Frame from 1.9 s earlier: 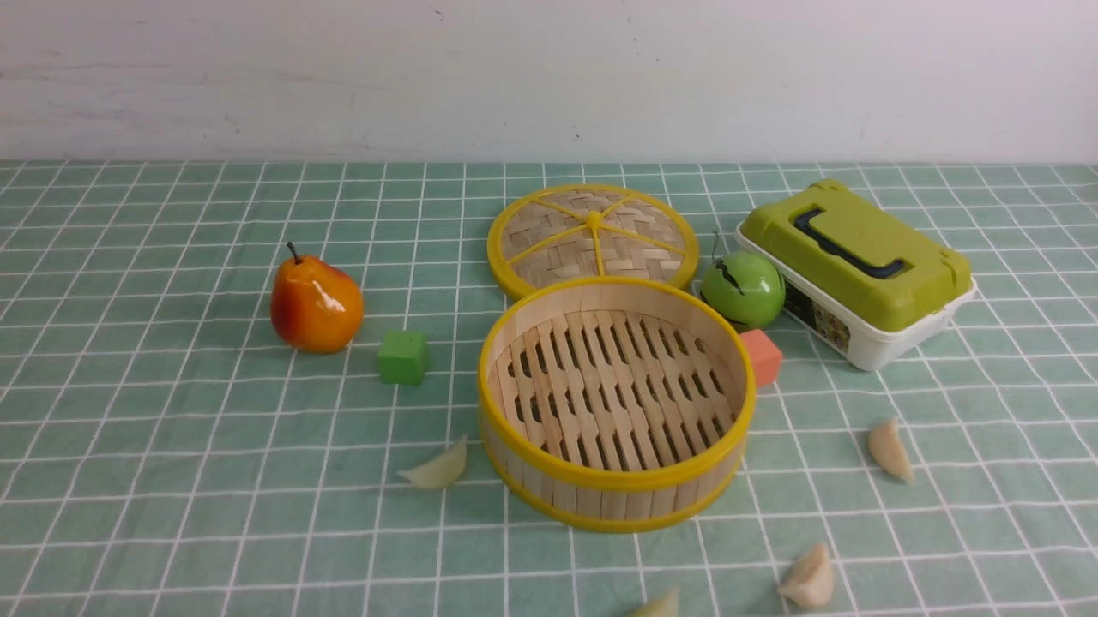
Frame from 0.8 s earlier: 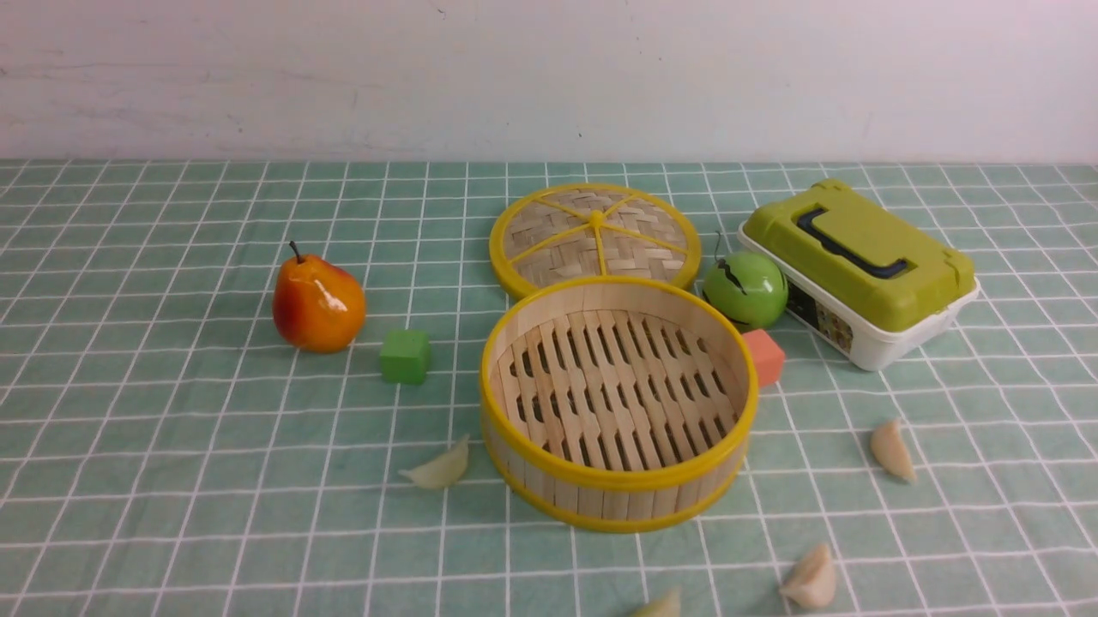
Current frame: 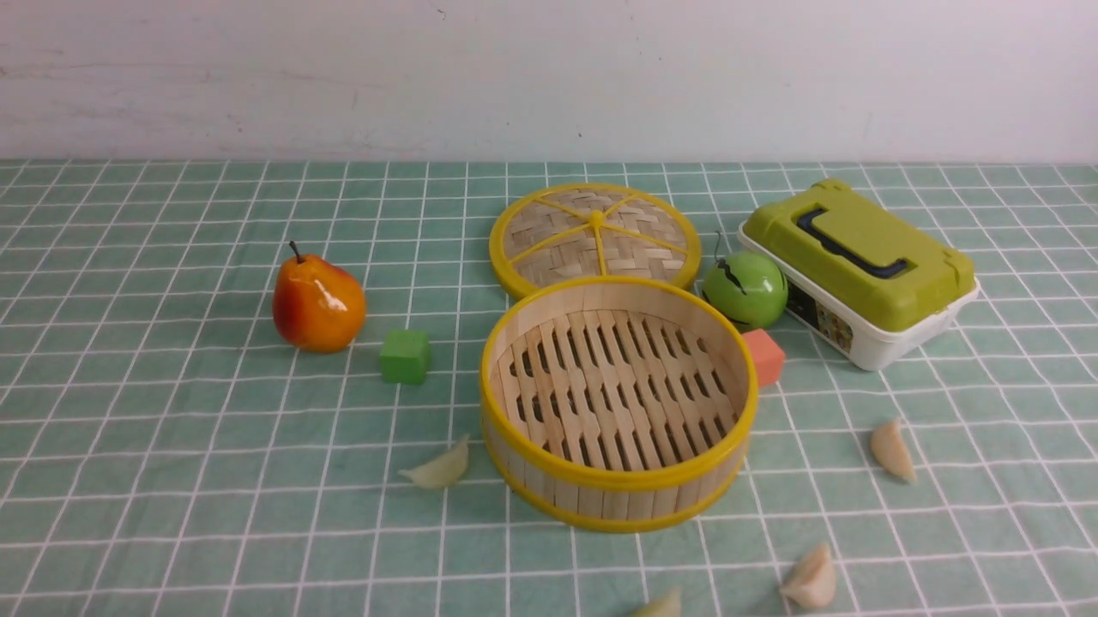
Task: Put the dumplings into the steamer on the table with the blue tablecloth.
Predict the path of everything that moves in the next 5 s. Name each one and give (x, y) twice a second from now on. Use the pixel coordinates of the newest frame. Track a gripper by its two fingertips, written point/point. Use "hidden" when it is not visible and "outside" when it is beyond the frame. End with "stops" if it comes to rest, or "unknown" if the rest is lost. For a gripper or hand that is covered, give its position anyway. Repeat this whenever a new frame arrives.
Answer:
pale green dumpling: (437, 468) (437, 468) (437, 468) (437, 468) (437, 468) (437, 468) (436, 473) (467, 440) (544, 350) (621, 345) (643, 344)
robot's left gripper: outside outside outside (18, 579)/(18, 579) (341, 450)/(348, 453) (421, 412)/(476, 453) (433, 461)/(460, 483) (420, 483)/(447, 499) (491, 340)/(526, 350) (638, 351)/(671, 356) (604, 325)/(673, 335)
robot's right gripper: outside outside outside (1033, 460)/(1033, 460) outside (922, 602)/(923, 601) (920, 596)/(923, 594) (920, 595)/(923, 591) (921, 601)/(927, 595) (1001, 615)/(1008, 605) (1008, 615)/(1016, 605)

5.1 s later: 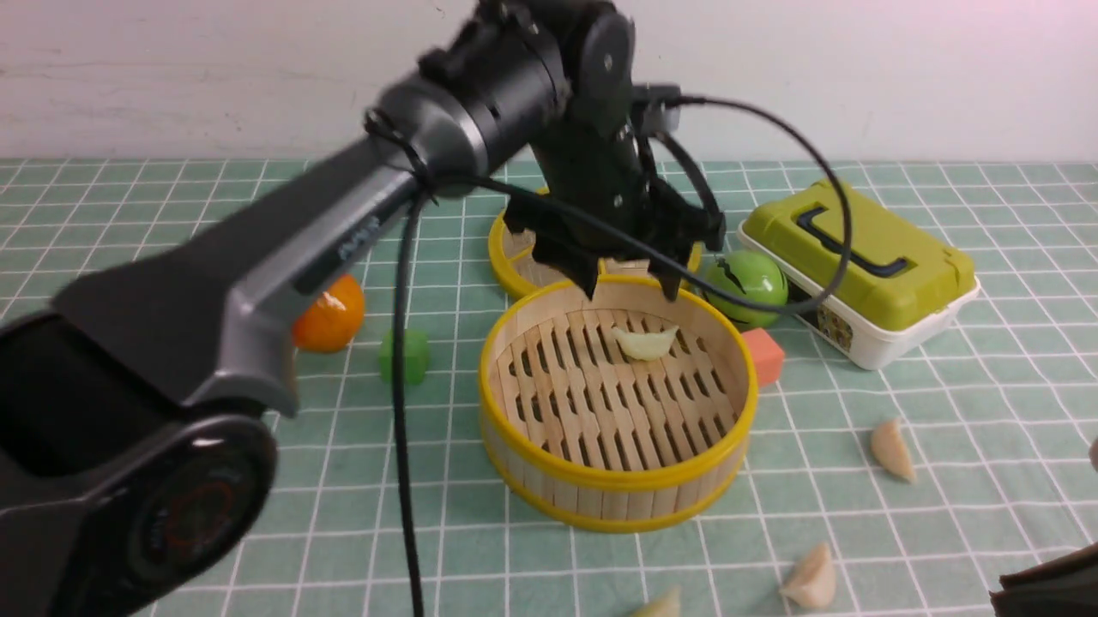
pale green dumpling: (657, 607) (657, 607) (657, 607) (636, 604) (573, 382) (561, 343) (563, 355) stops
robot's left gripper: (603, 286)/(677, 295) (591, 473)/(656, 521) (647, 581)/outside (633, 611)/outside (595, 327)/(630, 338) (549, 360)/(587, 367) (575, 319)/(634, 336) (698, 347)/(733, 362) (516, 356)/(516, 356) (339, 519)/(339, 519) (326, 524)/(326, 524)
robot's right gripper: (1010, 615)/(1018, 604) (1010, 608)/(1021, 594) (1003, 588)/(1016, 573) (1005, 592)/(1019, 574) (1001, 592)/(1016, 572) (981, 598)/(1000, 582) (1004, 563)/(1039, 542) (1072, 551)/outside (849, 549)/(913, 535) (768, 587)/(839, 587) (805, 604)/(838, 601)

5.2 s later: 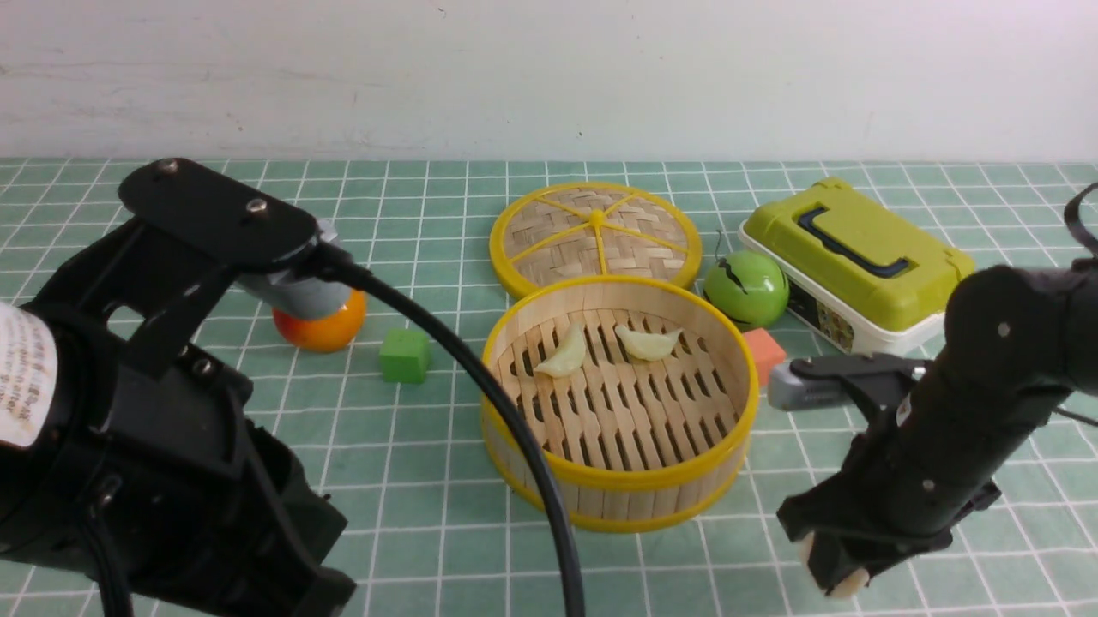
white dumpling: (832, 566) (640, 391) (624, 394) (607, 397) stops
beige dumpling: hidden (890, 449) (890, 449) (890, 449) (890, 449) (903, 453) (776, 392) (677, 353) (673, 371) (668, 389) (666, 396)
robot's left gripper: (316, 532)/(316, 533) (191, 587)/(192, 587) (128, 592)/(128, 592) (110, 574)/(111, 575) (126, 526)/(129, 527) (122, 524)/(127, 526) (120, 523)/(128, 526) (114, 528)/(125, 532) (105, 539)/(117, 544) (102, 606)/(114, 612) outside
robot's right gripper: (815, 576)/(848, 570) (623, 394)/(649, 378) (580, 422)/(615, 397) (754, 329)/(813, 296) (890, 451)/(946, 442) (875, 443)/(911, 439) (837, 375)/(858, 370) (637, 379)/(655, 368) (644, 418)/(686, 400) (731, 221)/(742, 216) (933, 218)/(936, 216)

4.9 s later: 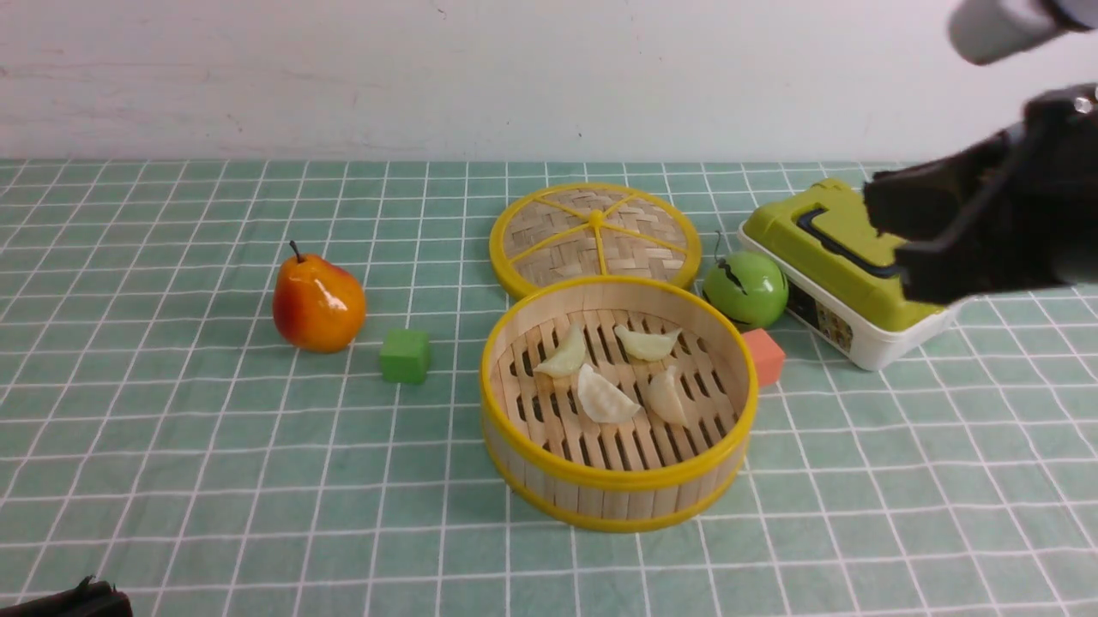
robot's left gripper: (107, 615)/outside outside outside outside outside outside outside outside outside (62, 518)/(62, 518) outside
robot's right gripper: (875, 200)/(878, 198) (1073, 221)/(1077, 218) (1096, 211)/outside outside outside outside outside stops

